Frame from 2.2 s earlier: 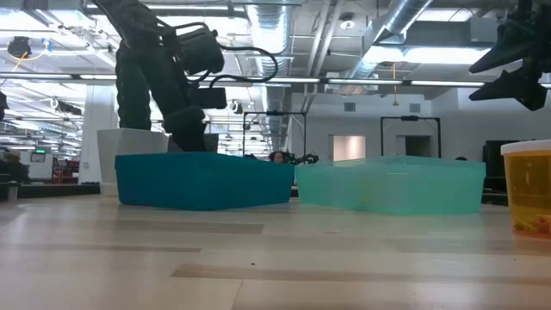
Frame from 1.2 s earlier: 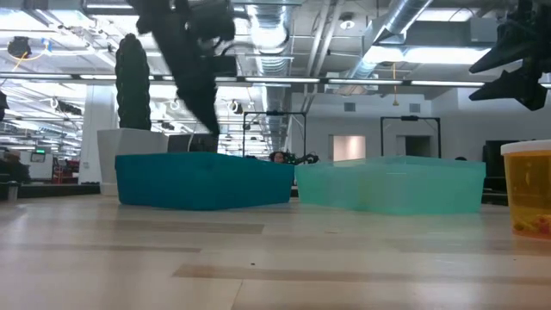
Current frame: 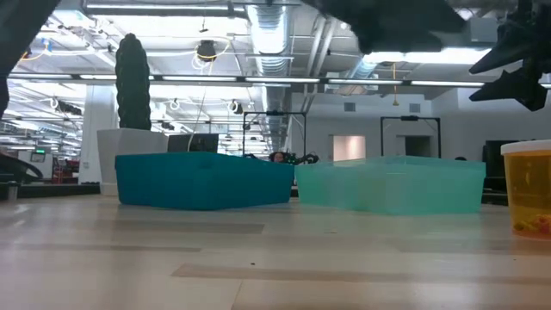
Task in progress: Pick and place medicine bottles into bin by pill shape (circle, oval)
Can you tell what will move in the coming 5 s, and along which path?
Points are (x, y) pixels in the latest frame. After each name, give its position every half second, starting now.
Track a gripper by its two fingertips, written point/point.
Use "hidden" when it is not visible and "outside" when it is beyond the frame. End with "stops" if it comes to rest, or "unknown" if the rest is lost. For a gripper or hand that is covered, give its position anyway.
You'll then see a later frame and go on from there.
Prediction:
amber pill bottle with white cap: (536, 189) (536, 189) (536, 189) (536, 189) (534, 191) (501, 120) (356, 45) (215, 62) (190, 130) (171, 162) hidden
robot's left gripper: (445, 46)/(463, 26) outside outside outside outside (513, 110)/(538, 96) (373, 39)/(375, 22) (232, 58)/(230, 46) (199, 121)/(204, 118) (180, 149)/(184, 152) (179, 166)/(183, 170)

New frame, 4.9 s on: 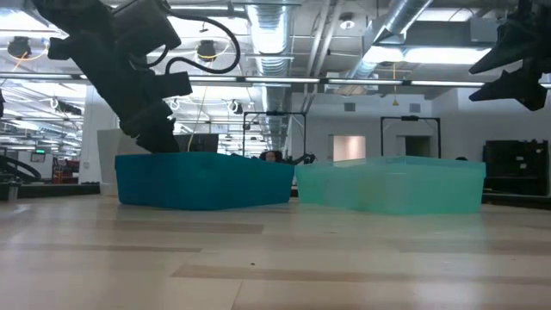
robot's left gripper: (179, 166)/(183, 170) (177, 169)/(182, 173) (179, 158)/(185, 164) (213, 103)/(220, 97) outside outside outside outside outside outside outside

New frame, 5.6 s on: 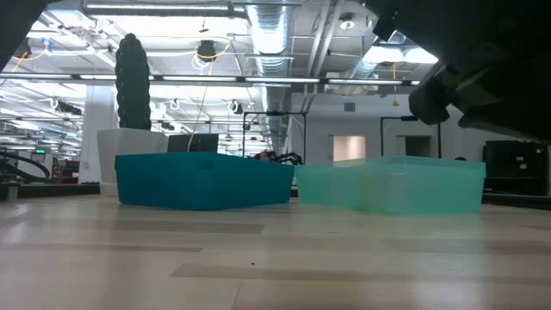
amber pill bottle with label: hidden hidden (460, 24) (292, 1) (230, 29) (233, 113) (211, 142) hidden hidden hidden hidden
robot's left gripper: outside outside outside outside (230, 21)/(245, 12) (231, 104)/(248, 101) (204, 136)/(222, 134) (201, 154)/(218, 152) (198, 170)/(216, 169) (197, 173)/(214, 173) (192, 180)/(214, 180)

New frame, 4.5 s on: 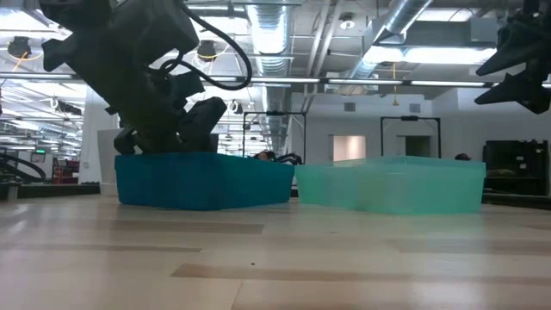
robot's left gripper: (197, 173)/(214, 173) (192, 180)/(214, 180) (208, 168)/(231, 167) (205, 159)/(227, 161) (201, 99)/(222, 89) (174, 8)/outside outside (128, 19)/outside (128, 57)/(113, 23) (129, 75)/(115, 45) (131, 78)/(116, 48)
robot's right gripper: (476, 75)/(476, 99) (476, 75)/(476, 99) (476, 75)/(476, 99) (476, 75)/(476, 99) (476, 74)/(476, 99) (477, 68)/(475, 95) outside/(454, 2) (454, 6)/(440, 34) (448, 27)/(435, 51) (438, 34)/(430, 55) (435, 49)/(427, 68)

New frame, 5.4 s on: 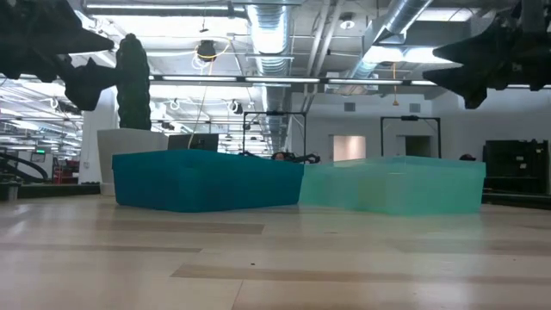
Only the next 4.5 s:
robot's left gripper: (131, 77)/(114, 50) (128, 69)/(102, 50) (50, 61)/outside (46, 10)/outside (85, 39)/outside stops
robot's right gripper: (432, 57)/(424, 76) (432, 80)/(425, 94) stops

